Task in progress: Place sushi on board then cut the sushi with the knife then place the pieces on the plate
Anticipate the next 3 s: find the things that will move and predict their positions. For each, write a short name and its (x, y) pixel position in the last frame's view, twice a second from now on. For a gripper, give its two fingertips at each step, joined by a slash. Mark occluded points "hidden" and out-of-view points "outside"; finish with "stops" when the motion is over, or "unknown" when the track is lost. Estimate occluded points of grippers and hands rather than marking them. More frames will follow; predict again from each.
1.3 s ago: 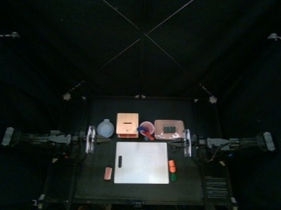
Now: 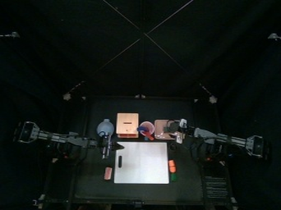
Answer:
dark green sushi roll: (169, 130) (169, 130) (169, 130) (169, 130) (169, 130) (165, 138) (161, 146)
right gripper: (164, 125)/(162, 133) (164, 125)/(163, 134) (166, 125)/(164, 134) (167, 127)/(166, 133) (168, 126)/(165, 132) (162, 135)/(162, 141) (157, 144)/(159, 149)

